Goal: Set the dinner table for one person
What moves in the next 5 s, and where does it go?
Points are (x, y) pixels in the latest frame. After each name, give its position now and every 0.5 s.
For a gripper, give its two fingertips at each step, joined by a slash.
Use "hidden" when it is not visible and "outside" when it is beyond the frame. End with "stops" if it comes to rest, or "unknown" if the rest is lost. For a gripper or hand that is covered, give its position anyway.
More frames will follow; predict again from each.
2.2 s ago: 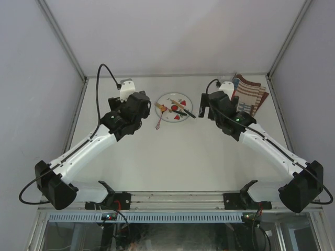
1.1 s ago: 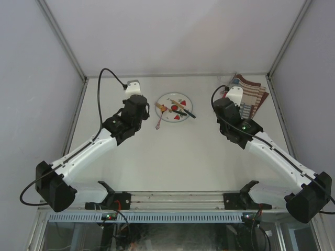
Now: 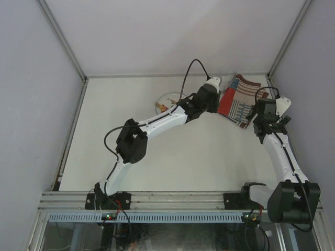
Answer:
striped patchwork placemat: (241, 101) (241, 101) (241, 101) (241, 101) (242, 101) (242, 101) (242, 101) (241, 100) (241, 100) (239, 102) (235, 105)
robot's left gripper: (215, 104)/(219, 106) (217, 109)/(226, 112) (207, 110)/(216, 111) (214, 113)/(223, 113) (219, 112)/(220, 112) (214, 112)/(224, 111) (215, 110)/(215, 110) (209, 122)/(209, 122) (194, 114)/(196, 115) (167, 117)/(169, 118) (154, 113)/(157, 113)
robot's right gripper: (255, 116)/(272, 127) (254, 114)/(271, 125) (257, 111)/(275, 124) (251, 112)/(270, 123) (245, 113)/(264, 123) (243, 112)/(262, 121) (242, 111)/(261, 119) (237, 113)/(254, 120) (244, 105)/(245, 105) (241, 109)/(241, 110) (227, 117)/(227, 117)

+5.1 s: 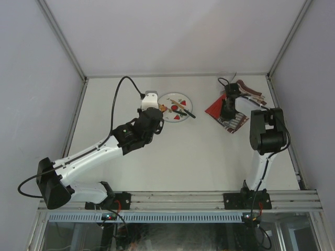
striped patchwork placemat: (234, 106) (222, 125) (221, 127) stops
robot's left gripper: (153, 115)/(156, 115) (156, 117)/(158, 117) (163, 125)/(163, 125) (198, 141)/(198, 141) (213, 146)/(213, 146) (225, 149)/(226, 150) (223, 150)/(228, 153) (225, 150)/(228, 153) (227, 151)/(229, 152) (228, 152)/(228, 152) (223, 140)/(223, 140)
robot's right gripper: (222, 121)/(222, 121) (205, 154)/(205, 154) (196, 162)/(211, 161) (226, 137)/(243, 143) (235, 136)/(251, 143) (249, 131)/(264, 141) (247, 131)/(263, 141) (246, 131)/(262, 140) (246, 129)/(262, 139) (247, 127)/(260, 135) (246, 126)/(260, 134)

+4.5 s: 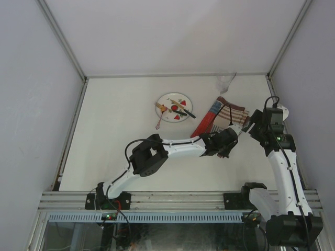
striped patchwork placemat: (221, 127) (220, 127) (220, 127) (220, 127) (219, 127) (216, 125) (211, 127) (205, 129) (191, 134) (174, 139) (156, 146)
gold knife with dark handle: (183, 109) (183, 109) (183, 109) (183, 109) (183, 109) (183, 109) (181, 108) (180, 108) (178, 108) (176, 108) (173, 109)
robot's left gripper: (228, 152)/(228, 152) (223, 140)/(223, 140) (215, 147)/(229, 157) (220, 149)/(225, 153) (223, 150)/(223, 150) (218, 130)/(218, 130) (200, 122)/(200, 122) (188, 114)/(188, 114) (170, 117)/(170, 117) (151, 121)/(151, 121) (127, 140)/(127, 140)
robot's right gripper: (246, 127)/(260, 136) (246, 126)/(260, 134) (245, 125)/(263, 136) (246, 125)/(263, 136) (246, 125)/(263, 136) (245, 125)/(262, 135) (229, 136)/(245, 144) (201, 149)/(216, 152) (190, 151)/(190, 151) (193, 157)/(193, 157) (192, 159)/(192, 159)

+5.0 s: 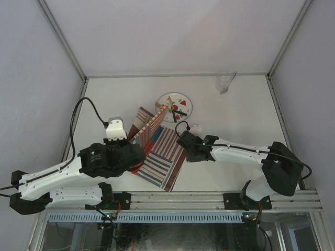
striped patchwork placemat: (154, 147) (149, 148) (144, 149) (142, 152) (140, 154) (140, 154) (140, 153) (140, 153) (140, 153) (132, 151) (120, 152)
robot's left gripper: (125, 141)/(125, 141) (119, 143)/(119, 143) (112, 145)/(112, 145) (94, 147)/(115, 141) (127, 134)/(147, 134) (148, 130)/(148, 130) (146, 132)/(146, 132) (133, 131)/(133, 131) (130, 130)/(131, 130) (128, 139)/(128, 138) (125, 137)/(126, 137)
robot's right gripper: (190, 158)/(191, 158) (180, 156)/(181, 156) (180, 158)/(181, 158) (174, 157)/(174, 157) (177, 153)/(183, 151) (182, 148)/(192, 147) (187, 144)/(196, 143) (184, 145)/(193, 143) (177, 150)/(185, 149) (170, 141)/(170, 141) (159, 143)/(160, 143)

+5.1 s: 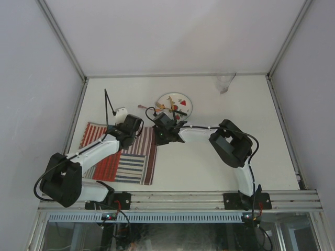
striped patchwork placemat: (116, 153) (114, 153) (111, 152) stops
robot's right gripper: (155, 144)/(156, 144) (152, 141)/(152, 141) (149, 140)/(149, 139) (149, 141)/(149, 141) (150, 141)/(153, 141) (160, 123)/(171, 121) (170, 101)/(180, 98) (177, 114)/(186, 111) (175, 115)/(184, 112) (168, 107)/(178, 104) (160, 116)/(169, 113)

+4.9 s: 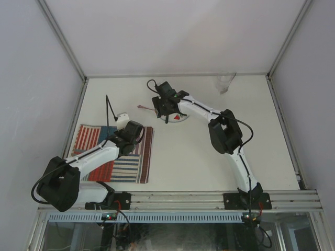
white plate with fruit pattern: (174, 107) (175, 106) (177, 104) (178, 103) (182, 105) (184, 107) stops
gold knife with dark handle: (167, 110) (170, 109) (173, 107) (176, 106) (189, 106) (202, 107) (211, 108) (212, 108) stops
gold fork with dark handle: (171, 109) (173, 108) (175, 107) (177, 106) (180, 108) (182, 109) stops
iridescent pink spoon: (151, 109) (153, 110) (155, 110) (157, 110) (161, 114) (164, 117) (164, 117) (164, 116) (163, 115) stops
robot's left gripper: (127, 140)/(127, 140) (127, 140)/(127, 139) (127, 140)/(127, 140) (127, 141)/(127, 141) (133, 135)/(134, 135) (152, 116)/(153, 116) (159, 121)/(162, 121) (161, 121)/(166, 121) (163, 115)/(169, 115) (164, 112)/(170, 112) (165, 112)/(170, 112)
robot's right gripper: (159, 115)/(169, 112) (164, 118)/(173, 116) (164, 117)/(165, 117) (179, 114)/(180, 114) (187, 115)/(188, 115) (204, 113)/(205, 113) (213, 117)/(214, 117) (209, 116)/(221, 117) stops

